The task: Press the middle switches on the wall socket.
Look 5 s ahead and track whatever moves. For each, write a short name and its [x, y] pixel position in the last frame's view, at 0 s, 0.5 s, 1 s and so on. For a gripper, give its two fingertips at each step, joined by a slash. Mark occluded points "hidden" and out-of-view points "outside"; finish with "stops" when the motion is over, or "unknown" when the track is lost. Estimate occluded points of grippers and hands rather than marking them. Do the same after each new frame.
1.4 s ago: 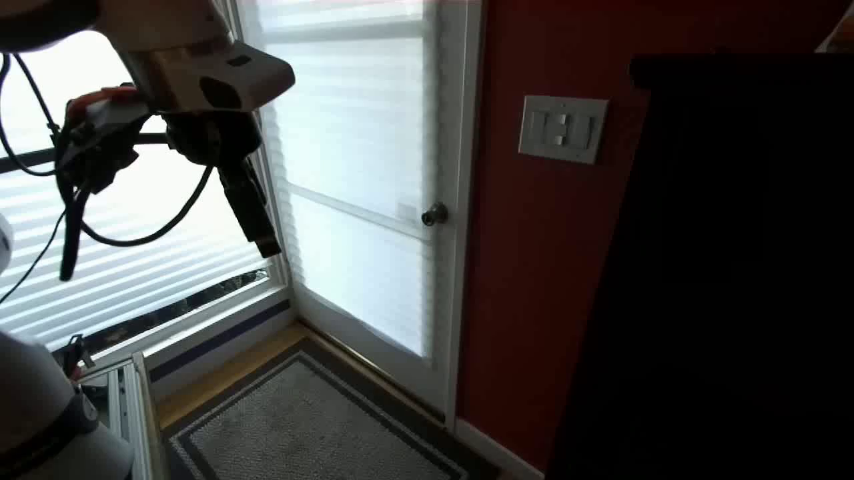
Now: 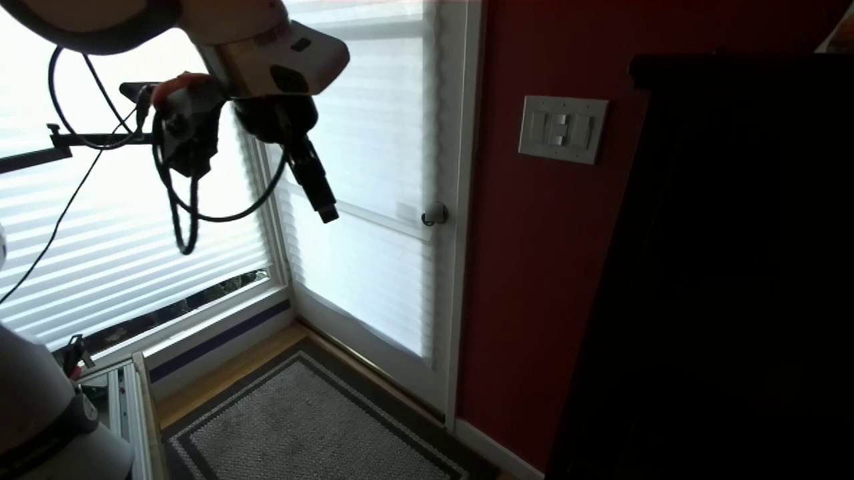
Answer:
gripper: [330, 221]/[313, 184] [402, 179]/[374, 147] [464, 143]/[428, 116] [483, 136]/[446, 111] [487, 137]/[450, 113] [504, 137]/[475, 112] [544, 125]/[532, 112] [546, 122]/[545, 122] [557, 123]/[557, 123] stops

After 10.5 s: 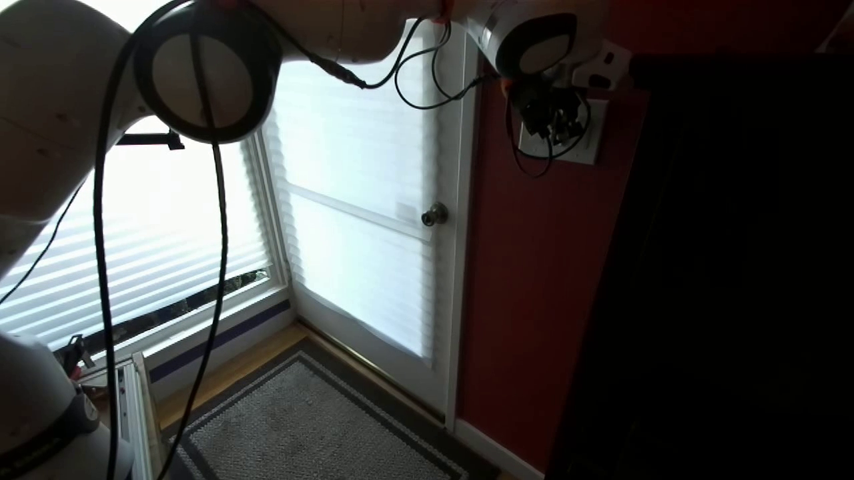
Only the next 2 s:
gripper: [557, 144]/[557, 143] [560, 144]/[559, 143] [547, 148]/[547, 148] [546, 131]/[534, 125] [538, 59]/[503, 62]

